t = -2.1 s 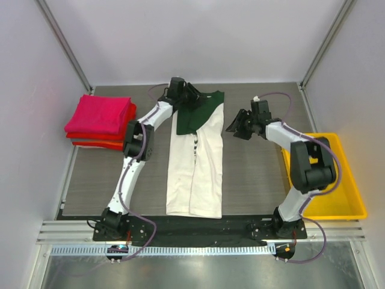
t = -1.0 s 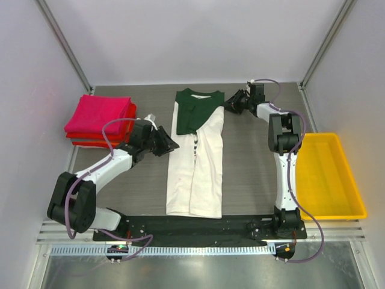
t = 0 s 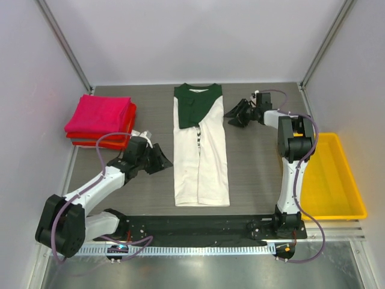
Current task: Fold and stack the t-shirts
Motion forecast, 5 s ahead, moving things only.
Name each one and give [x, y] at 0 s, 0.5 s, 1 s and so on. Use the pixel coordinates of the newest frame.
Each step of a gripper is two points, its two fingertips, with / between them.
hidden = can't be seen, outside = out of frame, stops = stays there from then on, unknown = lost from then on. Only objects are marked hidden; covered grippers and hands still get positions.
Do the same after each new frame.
robot's left gripper: [165, 167]/[172, 164] [164, 173]/[170, 170] [163, 176]/[169, 173] [162, 179]/[169, 176] [166, 187]/[174, 183] [169, 196]/[176, 192] [174, 198]/[180, 195] [178, 199]/[180, 198] [176, 201]/[178, 200] [177, 203]/[180, 201] [181, 195]/[181, 195]
robot's right gripper: [224, 117]/[228, 122] [223, 127]/[223, 127] [222, 129]/[225, 132] [221, 136]/[226, 140] [221, 169]/[227, 172] [222, 193]/[227, 195] [227, 199]/[231, 201] [228, 202]/[231, 202] [230, 204]/[230, 204] [230, 204]/[230, 204] [228, 195]/[228, 195]

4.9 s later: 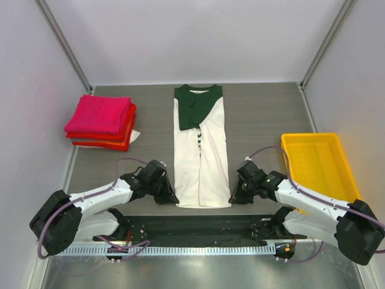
white and green t-shirt: [200, 148] [199, 134] [199, 126] [199, 124] [199, 122] [199, 122] [199, 122] [199, 122] [199, 122] [199, 122] [199, 128]
robot's left gripper: [179, 201]/[179, 201] [176, 161]/[176, 161] [176, 135]/[176, 135] [178, 124]/[178, 124] [178, 118]/[178, 118] [170, 128]/[178, 117] [170, 153]/[177, 145] [169, 159]/[176, 152] [171, 159]/[176, 154] [174, 155]/[175, 154] [173, 153]/[173, 153]
robot's right gripper: [230, 201]/[230, 201] [228, 159]/[228, 159] [221, 131]/[221, 131] [224, 121]/[224, 121] [224, 117]/[224, 117] [223, 123]/[232, 128] [224, 152]/[230, 156] [221, 153]/[225, 155] [223, 154]/[223, 154] [222, 154]/[223, 154] [223, 150]/[224, 150]

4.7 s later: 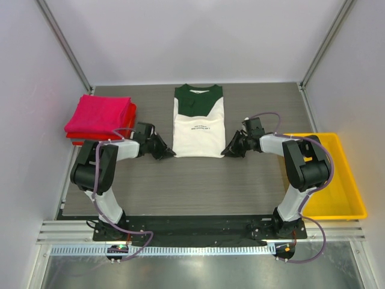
white and green t-shirt: [199, 122] [199, 132] [199, 142] [199, 141] [199, 138] [199, 135] [200, 130] stops
robot's left gripper: [175, 154]/[175, 154] [172, 155]/[172, 155] [172, 169]/[172, 169] [174, 146]/[174, 146] [170, 132]/[170, 132] [171, 121]/[171, 121] [172, 115]/[172, 115] [172, 117]/[178, 108] [174, 118]/[180, 112] [184, 130]/[188, 126] [178, 133]/[182, 128]
robot's right gripper: [222, 154]/[222, 154] [227, 150]/[227, 150] [234, 157]/[234, 157] [232, 138]/[233, 138] [226, 122]/[226, 122] [223, 112]/[224, 112] [220, 106]/[220, 106] [219, 105]/[229, 110] [225, 107]/[228, 108] [214, 121]/[214, 121] [225, 124]/[225, 124]

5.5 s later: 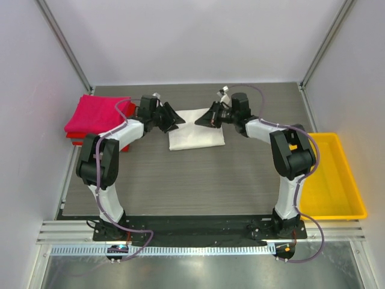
white and green t-shirt: [196, 129] [201, 128] [205, 127] stops
robot's left gripper: [179, 127]/[184, 121] [179, 134]/[184, 129] [179, 118]/[184, 113] [183, 116]/[187, 111] [173, 109]/[179, 103] [153, 117]/[164, 114] [162, 124]/[177, 120] [155, 130]/[168, 128] [138, 137]/[147, 138] [131, 134]/[137, 135] [133, 137]/[133, 137]
robot's right gripper: [197, 123]/[197, 123] [217, 132]/[217, 132] [216, 117]/[216, 117] [214, 109]/[214, 109] [217, 96]/[223, 104] [222, 110]/[227, 116] [226, 113]/[236, 120] [223, 111]/[231, 116] stops

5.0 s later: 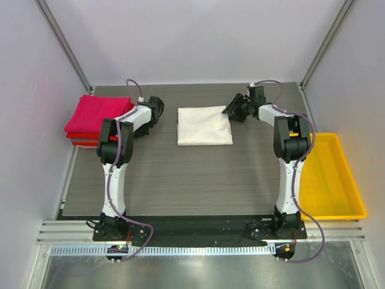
white and green t-shirt: [205, 126] [205, 126] [205, 126] [205, 126] [205, 126] [204, 126] [203, 125] [202, 121] [199, 117] [173, 99] [117, 101]
stack of folded pink, red and orange shirts: [101, 122] [109, 123] [119, 125] stops
robot's left gripper: [133, 137]/[133, 137] [149, 140]/[149, 140] [162, 136]/[166, 136] [170, 120]/[182, 117] [175, 118]/[184, 113] [180, 117]/[184, 114] [182, 115]/[182, 115] [180, 105]/[180, 105] [178, 102]/[178, 102] [147, 78]/[147, 78] [83, 82]/[83, 82]
robot's right gripper: [223, 113]/[229, 117] [223, 113]/[229, 117] [223, 111]/[230, 117] [225, 111]/[232, 117] [223, 109]/[229, 113] [224, 110]/[226, 112] [226, 112]/[226, 112] [228, 103]/[228, 103] [227, 101]/[227, 101] [208, 83]/[209, 83] [152, 87]/[152, 87]

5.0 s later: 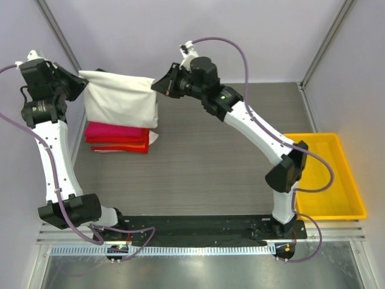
white and green t-shirt: [120, 99] [113, 107] [112, 112] [111, 116] [113, 114] [116, 112] [117, 114] stops
robot's left gripper: [86, 81]/[86, 81] [68, 92]/[68, 92] [73, 103]/[73, 103] [77, 101]/[77, 101] [80, 97]/[80, 97] [90, 94]/[90, 94] [83, 96]/[87, 84] [91, 101]/[94, 89] [99, 117]/[100, 105] [96, 111]/[97, 100] [109, 97]/[109, 86]
robot's right gripper: [154, 85]/[154, 85] [136, 92]/[136, 92] [134, 98]/[134, 98] [134, 99]/[134, 99] [140, 94]/[140, 94] [147, 94]/[147, 94] [151, 93]/[153, 95] [130, 103]/[130, 103] [136, 115]/[136, 115] [154, 116]/[154, 116] [171, 113]/[171, 113]

